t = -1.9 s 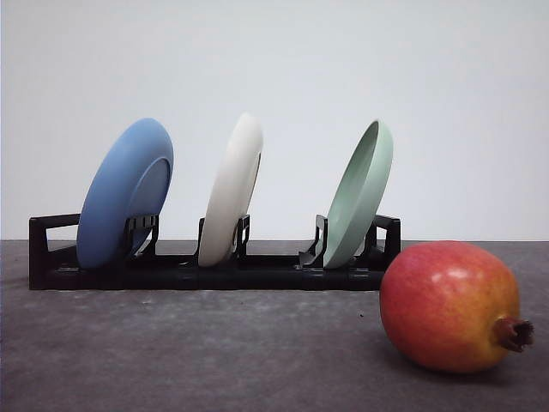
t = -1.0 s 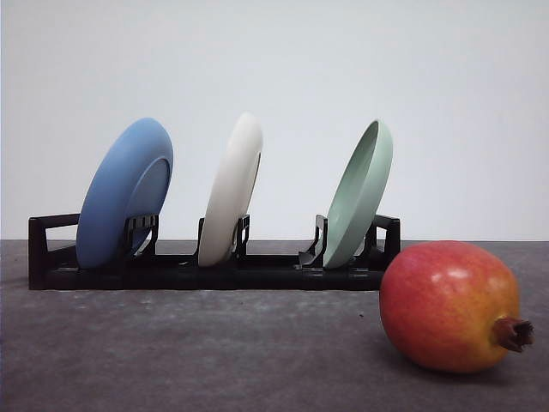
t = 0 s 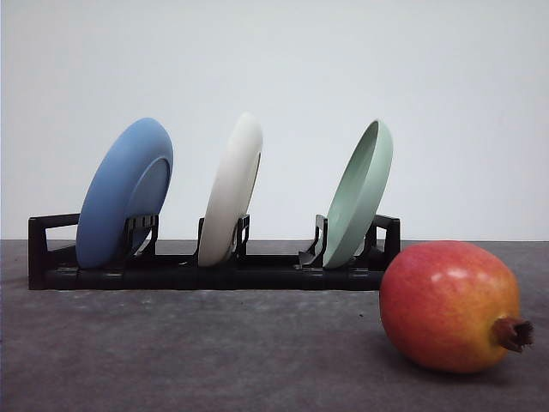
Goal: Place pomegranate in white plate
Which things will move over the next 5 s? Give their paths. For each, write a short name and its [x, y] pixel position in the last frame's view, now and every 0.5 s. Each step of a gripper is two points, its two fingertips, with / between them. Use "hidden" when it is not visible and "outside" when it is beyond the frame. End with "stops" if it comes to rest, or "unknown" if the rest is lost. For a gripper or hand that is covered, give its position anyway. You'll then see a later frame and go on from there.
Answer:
white plate: [231, 190] [231, 190] [231, 190] [231, 190] [231, 190] [231, 190] [231, 190] [234, 181] [237, 121] [236, 13] [173, 2]
left gripper: outside outside [37, 13]/[73, 0] [171, 40]/[216, 11] [228, 102]/[277, 80] [232, 130]/[274, 119] [242, 139]/[265, 136] [255, 128]/[268, 127] [258, 119]/[271, 119] outside outside

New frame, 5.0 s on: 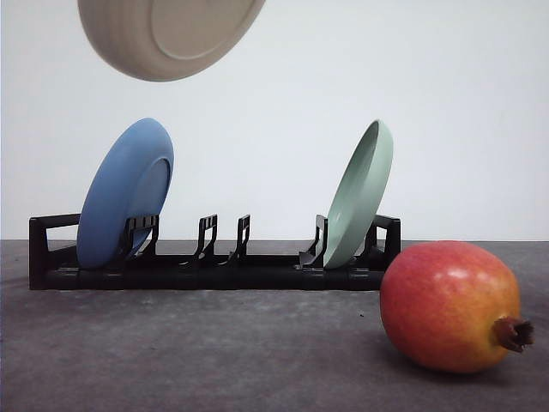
white plate: [173, 2] [161, 134] [175, 227] [188, 314] [188, 322] [187, 330] stops
red pomegranate: [451, 306] [451, 306] [451, 306] [451, 306] [451, 306] [451, 306] [451, 306] [451, 306] [451, 306] [454, 270] [328, 146]
left gripper: outside [238, 82]/[244, 94] [254, 209]/[259, 225] [268, 328]/[272, 348] outside outside outside outside outside outside outside
right gripper: outside outside outside outside outside outside [443, 143]/[515, 190] [400, 241]/[492, 272] [391, 309]/[495, 310] [401, 284]/[501, 263] [281, 147]/[369, 162]

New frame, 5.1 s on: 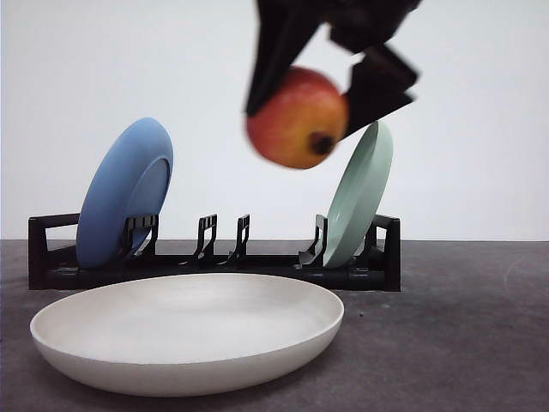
red pomegranate: [297, 118] [209, 239] [206, 275] [212, 292] stops
right gripper: [250, 115]/[336, 140] [157, 244]/[256, 249] [149, 286]/[257, 281] [154, 311]/[265, 303] [166, 289]/[275, 291] [221, 117]/[312, 134] [306, 0]/[386, 4] [330, 0]/[406, 0] outside outside outside

